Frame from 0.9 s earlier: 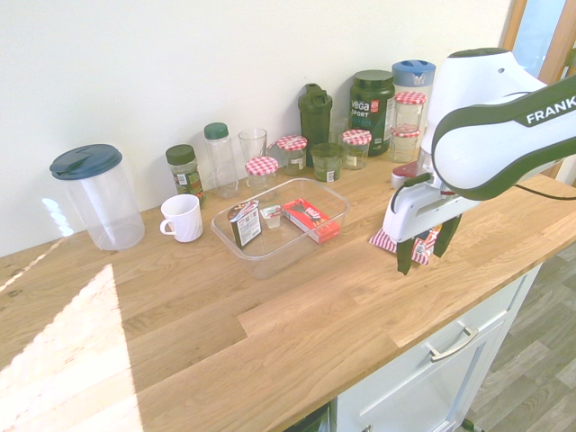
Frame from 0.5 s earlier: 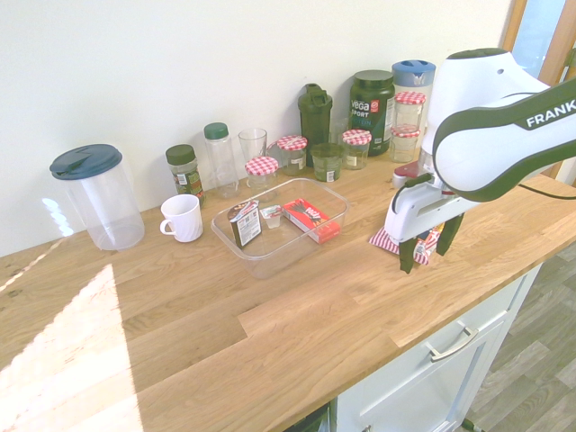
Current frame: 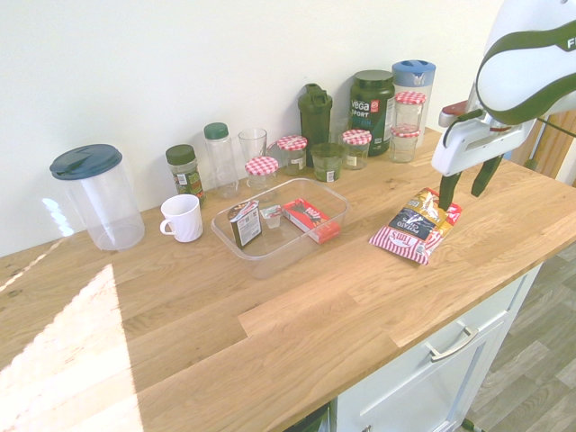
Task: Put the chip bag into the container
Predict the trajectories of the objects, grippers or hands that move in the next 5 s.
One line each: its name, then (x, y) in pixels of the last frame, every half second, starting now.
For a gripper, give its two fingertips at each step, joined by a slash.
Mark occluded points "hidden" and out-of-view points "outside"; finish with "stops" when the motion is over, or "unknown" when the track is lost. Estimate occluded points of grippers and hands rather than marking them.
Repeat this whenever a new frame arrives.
potato chip bag: (416, 226) (416, 226) (416, 226) (417, 227) (412, 226) (407, 225) (388, 190) (321, 174) (288, 183) (265, 199) (285, 212)
robot gripper: (444, 211)/(475, 196) (439, 204)/(463, 193) (428, 215)/(451, 205) (428, 210)/(445, 202) (428, 207)/(438, 202) (423, 204)/(430, 199) (397, 167)/(403, 163) (324, 144)/(332, 140) (296, 155)/(303, 150) (279, 173)/(286, 168) (312, 193)/(317, 189)

